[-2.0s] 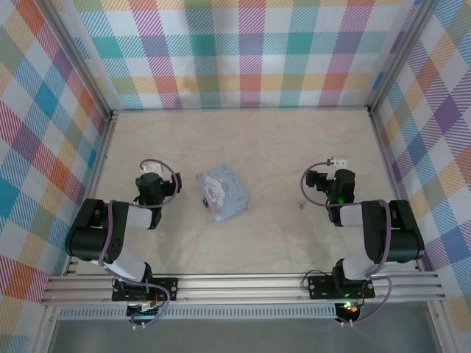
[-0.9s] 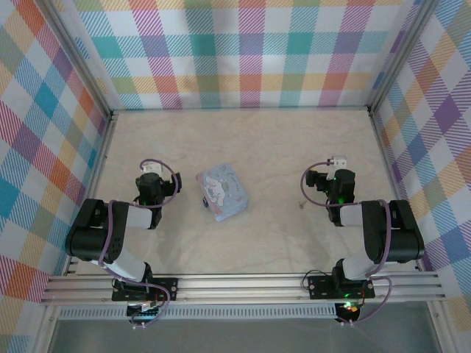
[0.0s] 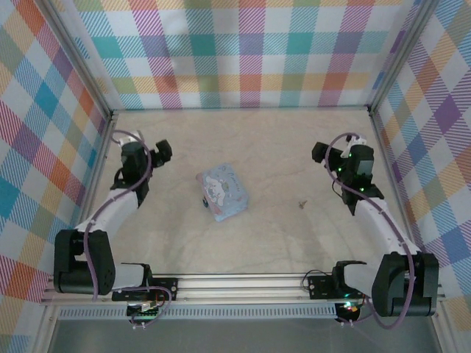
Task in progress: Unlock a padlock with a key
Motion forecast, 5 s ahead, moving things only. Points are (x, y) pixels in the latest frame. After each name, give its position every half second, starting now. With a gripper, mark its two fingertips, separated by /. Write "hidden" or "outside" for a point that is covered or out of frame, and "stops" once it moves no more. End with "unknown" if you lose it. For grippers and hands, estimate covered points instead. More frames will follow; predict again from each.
light blue cartoon tin box: (223, 192) (223, 192) (226, 198) (228, 203) (227, 201) (224, 195) (230, 192) (240, 187) (245, 183) stops
small blue padlock: (205, 202) (205, 202) (210, 210) (213, 216) (214, 215) (221, 215) (231, 211) (241, 205) (244, 202) hidden hidden
robot's left gripper: (137, 152)/(161, 143) (181, 159)/(198, 152) (206, 167)/(223, 164) (206, 181)/(223, 180) (203, 184)/(217, 182) (198, 192)/(211, 190) (203, 195)/(215, 193) (219, 185)/(231, 182) (217, 181)/(235, 177) (209, 183)/(228, 180) (216, 191)/(236, 191)
robot's right gripper: (322, 144)/(345, 152) (285, 171)/(302, 178) (264, 203)/(282, 211) (252, 214)/(266, 220) (241, 204)/(252, 210) (237, 182)/(250, 188) (240, 177)/(252, 182) (254, 167)/(266, 173) (254, 166)/(269, 173) (270, 161)/(287, 168) (299, 176)/(312, 180)

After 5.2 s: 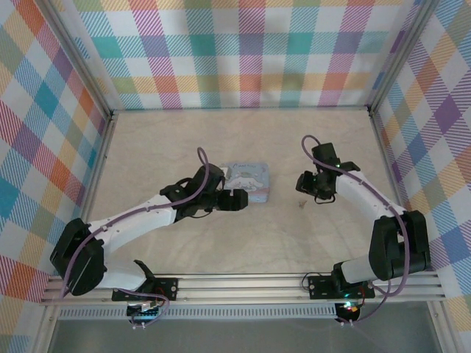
small metal keys on ring: (302, 204) hidden hidden hidden (298, 168) (290, 157) (276, 155) (265, 161) (261, 163) stops
robot's left gripper: (225, 197)/(244, 198) (235, 199)/(254, 203) (235, 201)/(254, 204) (236, 201)/(255, 204) (233, 192)/(254, 195) (229, 171)/(251, 173) (248, 156)/(260, 164) (259, 159)/(266, 168) (262, 161)/(266, 167) (261, 161)/(264, 166) (259, 164)/(261, 167)
robot's right gripper: (303, 186)/(315, 190) (302, 201)/(309, 203) (303, 204)/(307, 205) (304, 201)/(305, 201) (305, 177)/(306, 177) (296, 152)/(296, 152) (279, 153)/(279, 153) (267, 159)/(267, 159) stops

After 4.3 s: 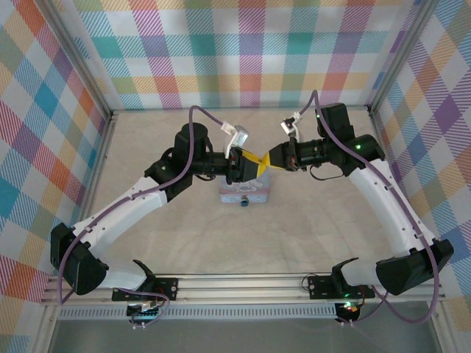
robot's left gripper: (261, 161)/(264, 166) (260, 164)/(262, 167) (258, 163)/(258, 163) (247, 152)/(256, 164) (256, 153)/(265, 164) (261, 155)/(264, 161) (260, 153)/(265, 162) (268, 160)/(270, 165) (261, 160)/(264, 164) (254, 154)/(259, 158) (256, 156)/(262, 163)

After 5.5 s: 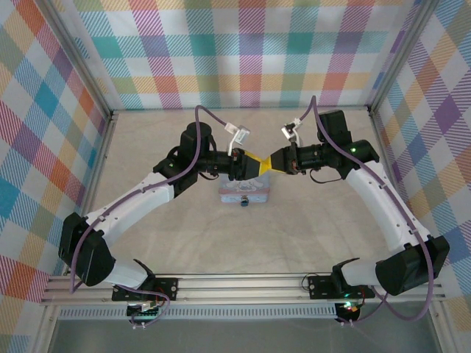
robot's left gripper: (264, 163)/(267, 167) (264, 165)/(266, 167) (262, 166)/(263, 167) (259, 168)/(260, 169) (258, 169)/(258, 169) (260, 169)/(261, 169) (261, 168)/(261, 168) (260, 169)/(260, 169) (260, 169)/(260, 169) (260, 169)/(260, 169) (256, 170)/(257, 174)

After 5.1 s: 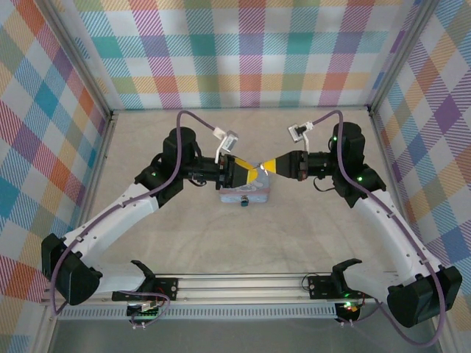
small metal keys on ring: (261, 168) (262, 168) (262, 167) (261, 166) (259, 172) (257, 183) (259, 187) stops
robot's left gripper: (255, 170)/(256, 174) (252, 162)/(256, 169) (254, 162)/(255, 166) (255, 166)/(255, 166) (253, 168)/(253, 168) (250, 184)/(250, 184) (252, 186)/(252, 186) stops
robot's right gripper: (264, 163)/(264, 163) (266, 164)/(266, 164) (266, 164)/(266, 164) (266, 162)/(266, 162) (273, 162)/(278, 161) (274, 175)/(283, 175) (267, 175)/(270, 173) (262, 179)/(263, 177) (259, 181)/(260, 179) (260, 183)/(260, 182) (260, 184)/(260, 184)

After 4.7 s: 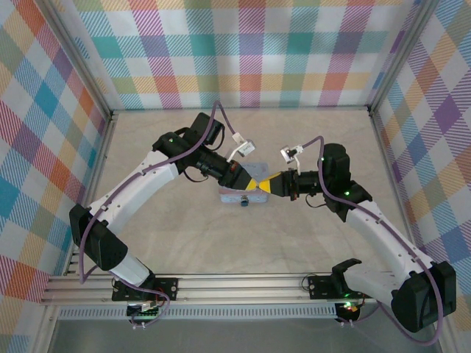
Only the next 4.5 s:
small metal keys on ring: (258, 187) (259, 188) (268, 181) (277, 175) (283, 171) hidden hidden hidden hidden hidden
robot's left gripper: (254, 187)/(254, 187) (254, 184)/(256, 187) (230, 168)/(243, 176) (200, 178)/(225, 179) (198, 179)/(223, 177) (207, 170)/(231, 167) (220, 164)/(242, 161) (219, 163)/(241, 160) (201, 176)/(223, 173) (221, 197)/(241, 200)
robot's right gripper: (260, 183)/(260, 183) (262, 183)/(262, 183) (269, 178)/(269, 178) (282, 169)/(282, 169) (291, 170)/(291, 170) (285, 177)/(286, 177) (275, 181)/(275, 181) (279, 184)/(279, 184) (280, 156)/(280, 156) (278, 156)/(278, 156)

